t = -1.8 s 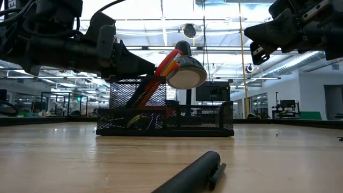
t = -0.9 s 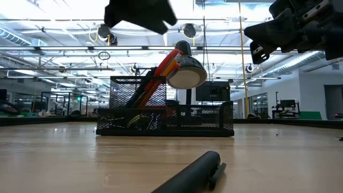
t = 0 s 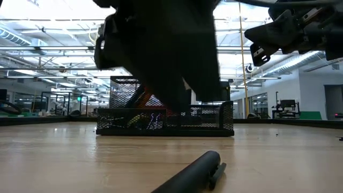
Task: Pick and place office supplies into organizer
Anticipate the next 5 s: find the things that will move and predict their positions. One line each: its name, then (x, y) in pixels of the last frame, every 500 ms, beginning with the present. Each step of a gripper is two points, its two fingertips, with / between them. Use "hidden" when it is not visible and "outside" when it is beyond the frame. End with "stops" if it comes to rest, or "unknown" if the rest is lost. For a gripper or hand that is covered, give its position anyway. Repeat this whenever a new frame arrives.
black pen: (190, 177) (200, 180) (56, 167) (46, 158) (42, 153) (39, 150) (39, 150) (40, 150) (47, 137) (80, 73) (114, 10)
robot's left gripper: (191, 106)/(216, 91) (214, 162)/(247, 158) outside (63, 181)/outside (115, 129)/(115, 136) (66, 115)/(69, 117) (46, 138)/(47, 146) (36, 189)/outside (97, 138)/(97, 139) outside outside
robot's right gripper: (245, 33)/(245, 33) (245, 36)/(245, 36) (245, 38)/(245, 38) (245, 38)/(245, 38) (246, 41)/(246, 41) stops

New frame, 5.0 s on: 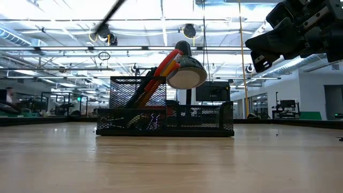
black pen: (114, 10) (126, 35) (139, 61) (139, 83) (147, 92) (146, 95) stops
black mesh desk organizer: (162, 112) (162, 112) (162, 112) (162, 112) (173, 112) stops
robot's left gripper: outside (160, 13)/(160, 12) (152, 43)/(152, 43) (151, 66)/(151, 66) (158, 80)/(158, 80) (158, 70)/(157, 68) (115, 1)/outside outside (139, 57)/(139, 57) (155, 75)/(154, 75) (155, 74)/(155, 74)
robot's right gripper: (246, 42)/(246, 42) (245, 43)/(245, 43) (242, 42)/(242, 42) (242, 38)/(242, 38) (242, 38)/(242, 38) (242, 38)/(242, 38) (242, 40)/(242, 40) (243, 42)/(243, 42) (249, 65)/(249, 65) (248, 68)/(248, 68) outside

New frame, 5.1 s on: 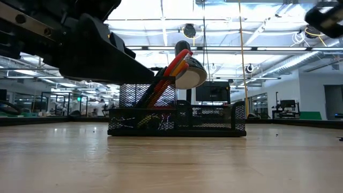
robot's left gripper: (156, 72)/(155, 72) (166, 75)/(165, 74) (166, 76)/(165, 76) (165, 76)/(164, 75) (157, 90)/(156, 91) (204, 111)/(202, 117) (212, 99)/(191, 134) (225, 119)/(198, 160) (231, 134)/(197, 171) (239, 131)/(208, 165) (240, 150)/(210, 183)
robot's right gripper: outside outside outside outside (284, 94)/(284, 94) (321, 74)/(302, 78) (338, 118)/(306, 121) (323, 109)/(305, 117) (334, 113)/(320, 123) (319, 132)/(312, 137) (308, 134)/(301, 140)

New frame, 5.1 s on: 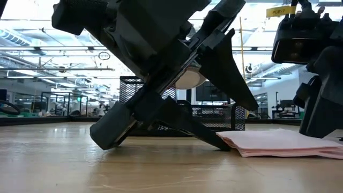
pink sticky note pad: (282, 143) (280, 138) (284, 119) (259, 79) (235, 40) (226, 61) (217, 83) (215, 95) (215, 106) (215, 112) (215, 117)
robot's left gripper: (243, 146)/(214, 180) (254, 139)/(227, 175) (253, 150)/(248, 158) (238, 111)/(237, 112) (226, 43)/(226, 43) (225, 68)/(225, 69) (210, 82)/(211, 82) (204, 93)/(204, 94) (203, 106)/(204, 111) (204, 104)/(205, 115) (213, 85)/(213, 93)
robot's right gripper: (308, 134)/(301, 140) (301, 126)/(295, 132) (300, 127)/(294, 133) (303, 129)/(295, 134) (306, 124)/(297, 128) (315, 128)/(306, 132) (319, 123)/(309, 127) (318, 121)/(308, 125) stops

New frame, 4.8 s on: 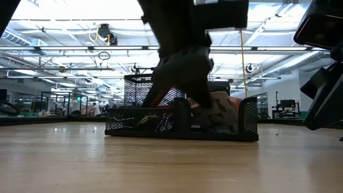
black pen: (151, 94) (151, 94) (151, 94) (156, 94) (158, 94) (157, 94) (156, 94) (154, 95) (151, 95) stops
pink sticky note pad: (215, 113) (213, 122) (213, 122) (221, 123) (223, 123) (222, 123) (220, 123) (217, 122) (213, 122) stops
black mesh desk organizer: (178, 113) (178, 113) (178, 113) (187, 112) (190, 112) (189, 112) (188, 112) (186, 112) (183, 112) stops
robot's left gripper: (208, 97)/(209, 106) (219, 66)/(221, 73) (221, 90)/(223, 96) (212, 112)/(212, 121) (247, 52)/(250, 56) outside outside outside outside (134, 11)/(133, 11) outside
robot's right gripper: (318, 120)/(308, 125) (320, 120)/(309, 125) (319, 118)/(309, 124) (318, 118)/(308, 123) (306, 114)/(297, 118) (302, 134)/(295, 135) (252, 135)/(252, 135) (225, 135)/(225, 135) (233, 130)/(233, 130) (216, 60)/(216, 60) (246, 28)/(246, 28)

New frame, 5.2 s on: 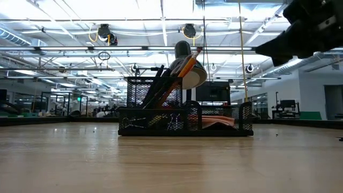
robot's left gripper: outside (97, 16)/(97, 16) (88, 1)/(88, 1) (77, 8)/(77, 8) (77, 26)/(77, 26) (79, 44)/(79, 44) (78, 26)/(78, 26) (83, 31)/(83, 31) (80, 40)/(80, 40) (79, 42)/(79, 42) (77, 41)/(77, 41)
robot's right gripper: (256, 47)/(256, 47) (260, 54)/(260, 54) (264, 56)/(264, 56) (271, 51)/(271, 51) (270, 54)/(270, 54) (262, 49)/(262, 49) (264, 43)/(264, 43) (263, 47)/(263, 47) (263, 50)/(263, 50) (263, 56)/(263, 56) (263, 58)/(263, 58)

